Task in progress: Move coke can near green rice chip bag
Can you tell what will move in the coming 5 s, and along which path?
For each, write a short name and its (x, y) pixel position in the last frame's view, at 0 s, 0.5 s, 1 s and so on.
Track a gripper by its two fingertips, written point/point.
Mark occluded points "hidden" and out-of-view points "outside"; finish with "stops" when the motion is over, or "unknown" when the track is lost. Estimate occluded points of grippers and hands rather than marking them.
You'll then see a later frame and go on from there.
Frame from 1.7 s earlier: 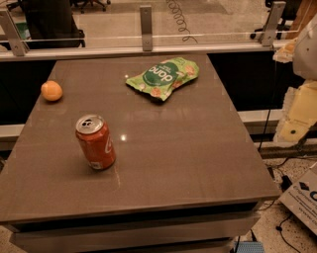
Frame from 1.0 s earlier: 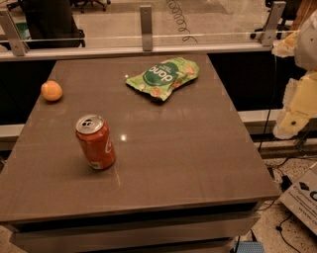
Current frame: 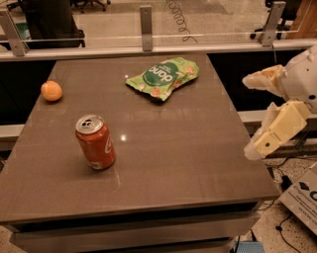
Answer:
white gripper with yellow fingers: (244, 81)/(248, 155) (220, 96)/(225, 174) (205, 103)/(210, 183) (196, 105)/(198, 187) (186, 108)/(186, 191) (163, 111)/(154, 190) (142, 113)/(129, 187) (125, 114)/(106, 185) (109, 116)/(87, 181) (95, 121)/(75, 173) (87, 130)/(73, 160)

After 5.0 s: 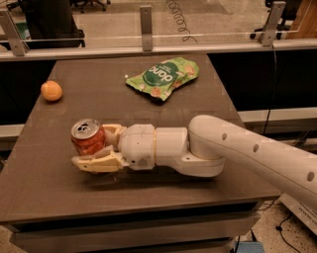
red coke can: (92, 146) (122, 134) (151, 122) (153, 117) (169, 94) (186, 80) (190, 77) (188, 78) stops
white gripper with yellow fingers: (87, 130)/(73, 160) (117, 119)/(104, 146) (148, 107)/(134, 132) (150, 102)/(136, 126) (167, 80)/(153, 104) (185, 67)/(171, 89) (189, 64)/(176, 84) (186, 66)/(174, 84) (185, 66)/(173, 83) (187, 64)/(173, 84) (191, 62)/(173, 91)

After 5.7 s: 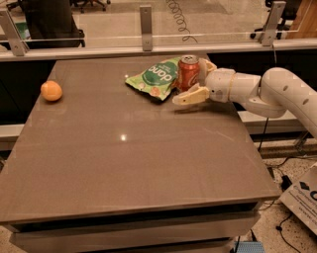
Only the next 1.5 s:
white gripper with yellow fingers: (196, 59)/(173, 101) (211, 54)/(186, 97) (233, 53)/(204, 99) (251, 54)/(217, 102)

